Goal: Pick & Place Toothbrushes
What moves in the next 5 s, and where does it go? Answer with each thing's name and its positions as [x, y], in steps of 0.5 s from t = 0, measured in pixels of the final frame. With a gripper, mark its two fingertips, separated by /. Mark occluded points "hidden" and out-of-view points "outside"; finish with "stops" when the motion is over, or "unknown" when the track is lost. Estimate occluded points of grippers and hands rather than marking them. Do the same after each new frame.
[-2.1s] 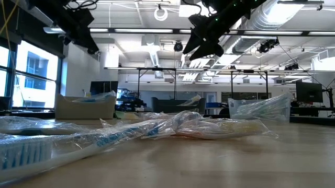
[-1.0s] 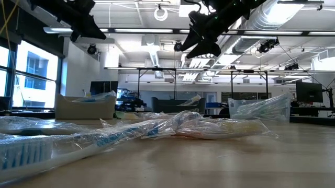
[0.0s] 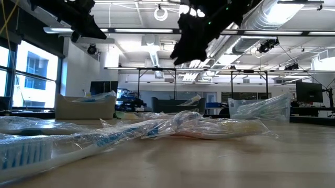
wrapped orange toothbrush: [159, 117] [159, 117] [159, 117] [159, 117] [158, 102] [158, 81] [167, 71] [176, 67] [178, 73] [180, 90] [181, 94]
robot's right gripper: [172, 57]/[175, 63] [169, 99]/[172, 102] [171, 114]/[175, 113] [174, 117]/[176, 117] [171, 107]/[171, 107] [169, 78]/[170, 78] [177, 72]/[177, 72] [185, 71]/[186, 72] [185, 70]/[186, 70] [188, 94]/[189, 94] [187, 94]/[188, 94]

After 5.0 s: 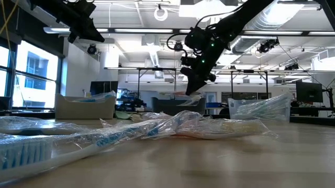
wrapped orange toothbrush: [181, 94] [181, 100] stops
robot's left gripper: [104, 41]/[104, 41] [104, 41]/[104, 41] [105, 40]/[105, 40] [104, 40]/[104, 40] [105, 40]/[105, 40] [111, 35]/[111, 35] [107, 39]/[107, 39] [110, 36]/[110, 36] stops
robot's right gripper: [187, 94]/[188, 94] [185, 91]/[189, 90] [179, 78]/[182, 80] [173, 74]/[175, 75] [169, 72]/[169, 72] [166, 68]/[166, 68] [172, 74]/[172, 74] [181, 79]/[181, 79] [181, 85]/[182, 86] [184, 110]/[185, 110] [183, 115]/[184, 115]

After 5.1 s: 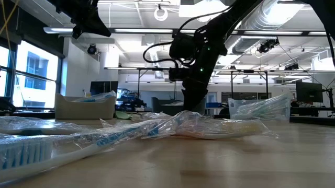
wrapped green toothbrush: hidden hidden [181, 104] [198, 99] [227, 90] [256, 81] [261, 88] [263, 100] [263, 103] stops
robot's left gripper: [111, 35]/[111, 35] [111, 35]/[111, 35] [111, 35]/[111, 35] [112, 33]/[112, 33] [112, 33]/[112, 33] [112, 33]/[112, 33] [112, 33]/[112, 33] [112, 33]/[112, 33] [112, 33]/[112, 33] [112, 33]/[112, 33] [115, 29]/[115, 29]
robot's right gripper: [183, 116]/[184, 116] [183, 122]/[184, 122] [183, 119]/[183, 119] [187, 79]/[187, 79] [235, 75]/[235, 75] [266, 78]/[266, 78] [265, 88]/[265, 88] [264, 97]/[265, 96] [263, 88]/[265, 87] [232, 72]/[234, 73] [194, 46]/[195, 48]

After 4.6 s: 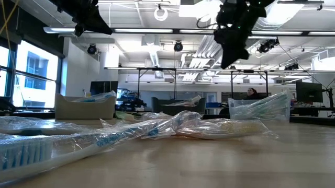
robot's left gripper: [112, 33]/[112, 33] [115, 28]/[115, 28] [116, 35]/[116, 35] [121, 54]/[121, 54] [134, 67]/[134, 67] [140, 76]/[140, 76] [141, 79]/[141, 79] [138, 84]/[138, 84] [138, 85]/[138, 83] [139, 87]/[139, 84] [141, 98]/[140, 96]
robot's right gripper: [222, 68]/[223, 69] [190, 40]/[191, 42] [191, 39]/[191, 41] [191, 40]/[192, 42] [199, 28]/[200, 30] [211, 28]/[212, 30] stops

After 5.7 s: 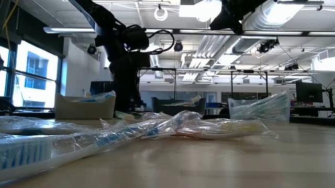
wrapped orange toothbrush: [150, 120] [150, 120] [150, 120] [150, 120] [150, 120] [150, 119] [151, 119] [151, 112] [153, 94] [155, 77] [161, 62]
robot's left gripper: [138, 101]/[137, 100] [134, 114]/[133, 113] [134, 114]/[133, 113] [132, 115]/[131, 114] [130, 123]/[129, 123] [131, 124]/[130, 124] [130, 124]/[130, 124] [127, 121]/[127, 120] [126, 105]/[126, 105] [132, 81]/[132, 80] [149, 58]/[149, 58]

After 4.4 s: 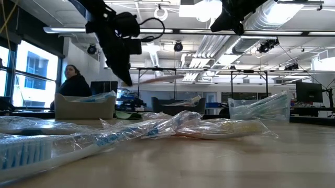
wrapped orange toothbrush: [154, 80] [160, 65] [167, 55] [177, 64] [182, 77] [179, 95] [179, 100] stops
robot's left gripper: [130, 86]/[130, 85] [148, 60]/[148, 60] [151, 61]/[151, 61] [161, 72]/[162, 72] [170, 80]/[170, 80] [163, 99]/[163, 99] [159, 101]/[163, 99] [162, 98]/[167, 96] [172, 92]/[174, 91] [177, 91]/[177, 91] [180, 105]/[180, 105]

